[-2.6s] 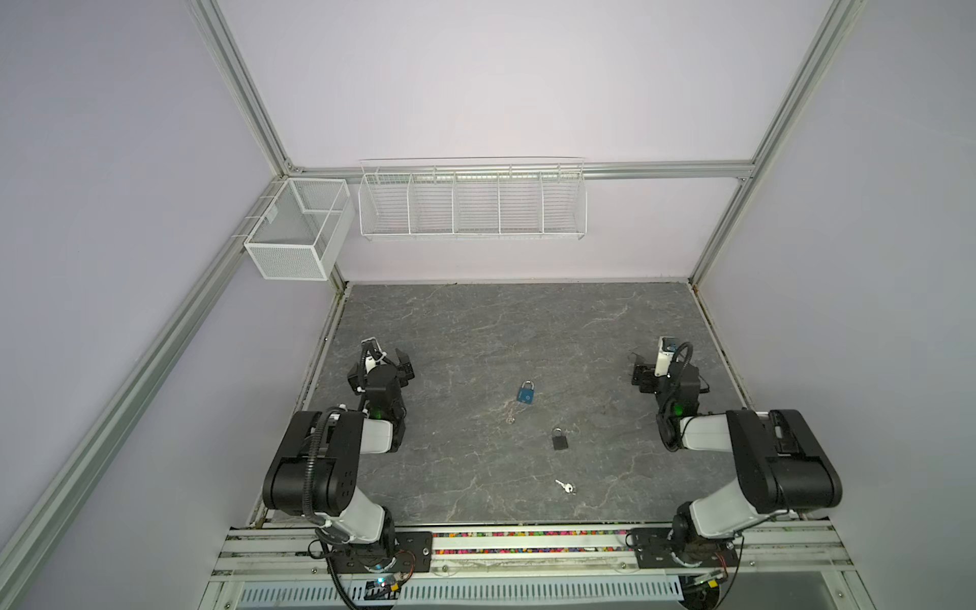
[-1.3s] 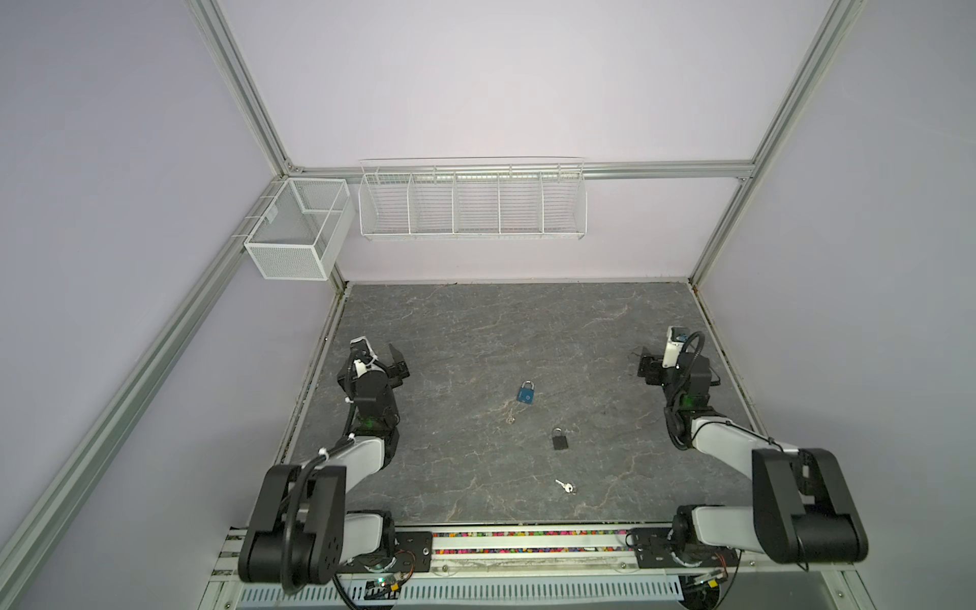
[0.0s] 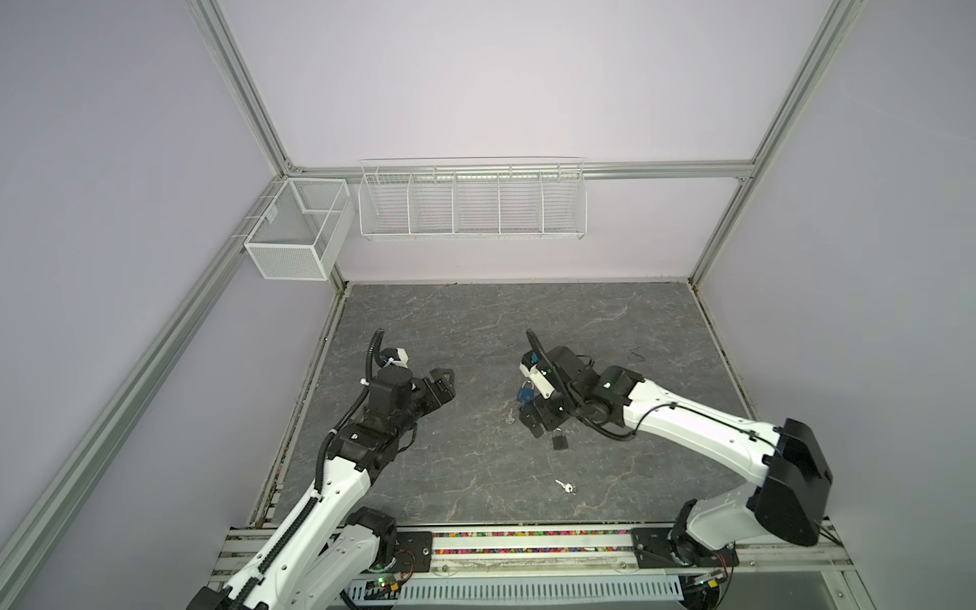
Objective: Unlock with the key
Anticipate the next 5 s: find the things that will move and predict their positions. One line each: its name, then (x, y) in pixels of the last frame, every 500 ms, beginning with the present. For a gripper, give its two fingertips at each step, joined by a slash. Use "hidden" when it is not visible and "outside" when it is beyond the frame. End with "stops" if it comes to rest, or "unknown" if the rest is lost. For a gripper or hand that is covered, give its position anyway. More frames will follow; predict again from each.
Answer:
robot's left gripper: (420, 390)/(451, 373) (418, 399)/(449, 380) (410, 404)/(443, 384) (408, 405)/(441, 386) (408, 405)/(441, 386) (408, 405)/(441, 386) (408, 405)/(441, 386) (408, 405)/(441, 386) (408, 406)/(441, 386) (411, 406)/(441, 385) (442, 392)/(457, 368)
robot's right gripper: (522, 419)/(552, 397) (498, 429)/(517, 409) (493, 429)/(507, 411) (498, 436)/(509, 420) (508, 436)/(516, 424) (510, 432)/(516, 423) (506, 430)/(511, 422) (508, 428)/(512, 422) (509, 426)/(510, 425) (513, 417)/(514, 416) (512, 393)/(513, 391)

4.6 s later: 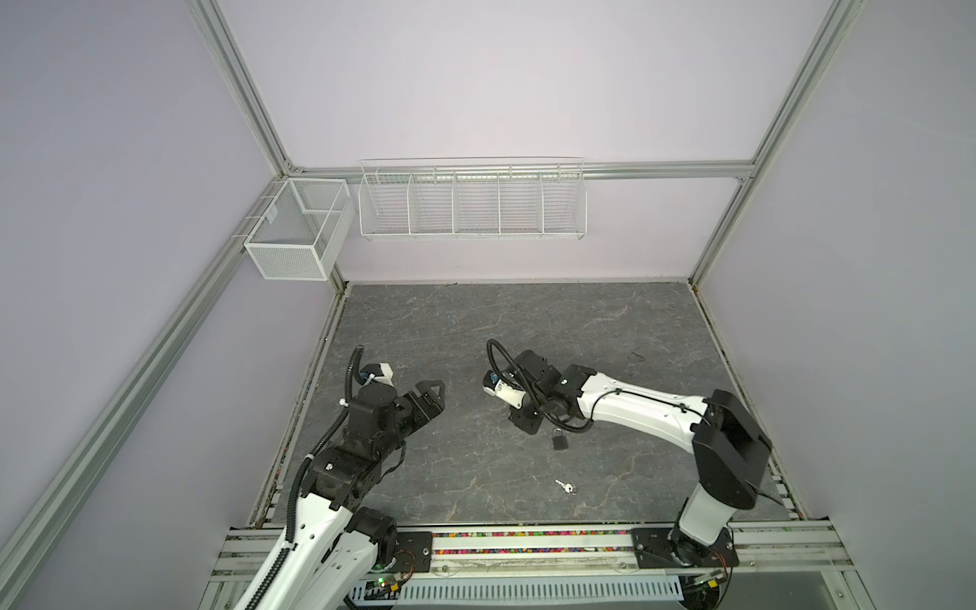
small silver key: hidden hidden hidden hidden hidden hidden (486, 367) (486, 367) (487, 348) (505, 319) (523, 313)
robot's left gripper: (413, 405)/(442, 384) (449, 391)/(460, 366) (486, 398)/(485, 369) (491, 381)/(482, 354) (486, 368)/(475, 349) (483, 369)/(476, 354) (482, 366)/(478, 359) (481, 362)/(480, 360) (473, 339)/(472, 337) (501, 290)/(501, 289) (527, 295)/(528, 295)
robot's right gripper: (513, 414)/(514, 413) (511, 388)/(511, 386) (499, 371)/(500, 370) (488, 366)/(489, 365) (485, 370)/(486, 369) (487, 370)/(488, 369) (489, 370)/(490, 369) (490, 372)/(491, 371) (491, 379)/(507, 361) (514, 343)/(527, 337) (526, 324)/(533, 318)

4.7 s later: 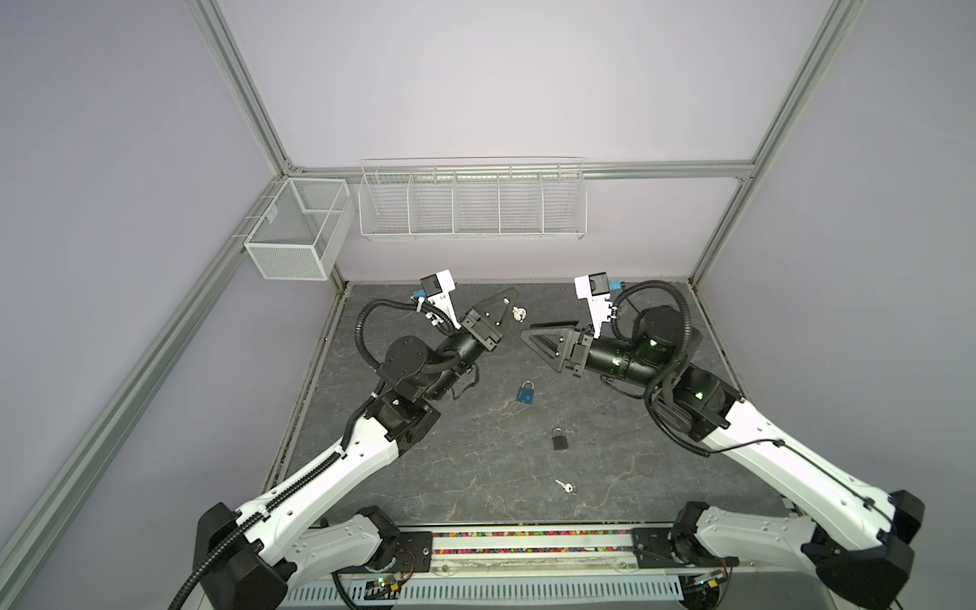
small silver key: (517, 313) (527, 313) (537, 314) (538, 316) (538, 314) (537, 315) (536, 316) (535, 317) (540, 316) (567, 319) (593, 355)
robot's left gripper: (515, 292)/(515, 292) (531, 294)/(532, 294) (540, 294)/(540, 295) (539, 294)/(540, 295) (539, 294)/(540, 294) (539, 293)/(540, 294) (538, 291)/(538, 291) (536, 290)/(537, 290) (525, 287)/(534, 291) (487, 311)/(509, 308) (507, 372)/(534, 374)
robot's right gripper: (520, 334)/(529, 329) (529, 322)/(532, 313) (527, 325)/(526, 314) (532, 330)/(532, 321) (533, 325)/(533, 319) (534, 320)/(534, 315) (534, 317)/(534, 314) (535, 314)/(535, 313) (534, 319)/(534, 318) (569, 320)/(569, 320) (594, 359)/(595, 359)

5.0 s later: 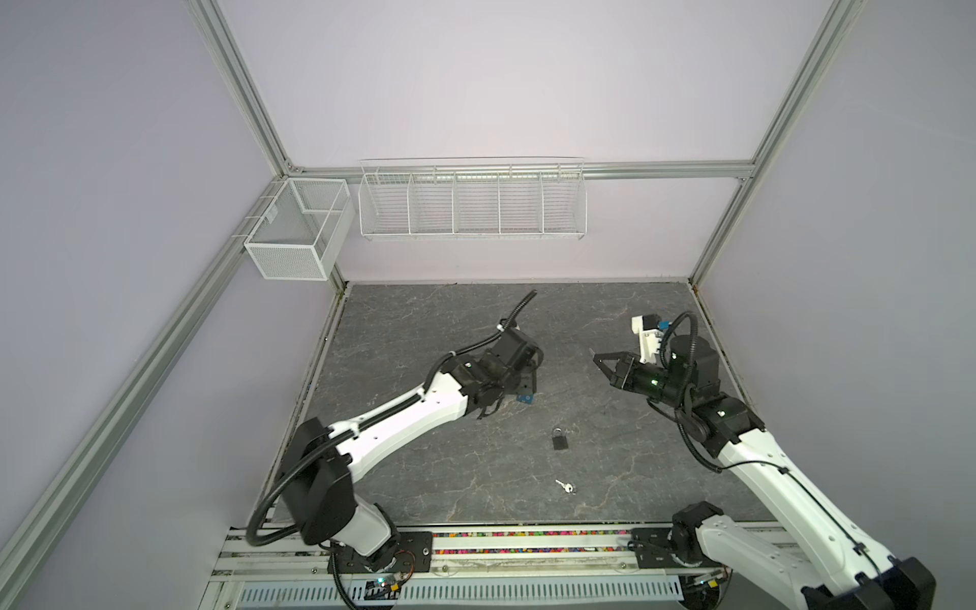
blue padlock: (525, 393) (525, 393) hidden hidden hidden hidden hidden hidden (488, 328) stops
small silver key: (593, 355) (596, 358) (596, 358) (594, 357) (593, 357) (571, 361) (537, 368) (514, 366) (508, 352) stops
robot's left gripper: (507, 372)/(534, 374) (518, 387)/(546, 396) (514, 393)/(536, 400) (519, 396)/(537, 400) (517, 398)/(531, 401) (503, 383)/(516, 380) (489, 355)/(498, 344) (490, 347)/(495, 332) (492, 343)/(498, 330) stops
robot's right gripper: (594, 359)/(595, 359) (598, 362)/(599, 362) (598, 362)/(599, 363) (596, 361)/(597, 362) (596, 361)/(597, 362) (589, 365)/(589, 366) (540, 374)/(541, 373) (513, 370)/(514, 370) (505, 351)/(506, 350) stops

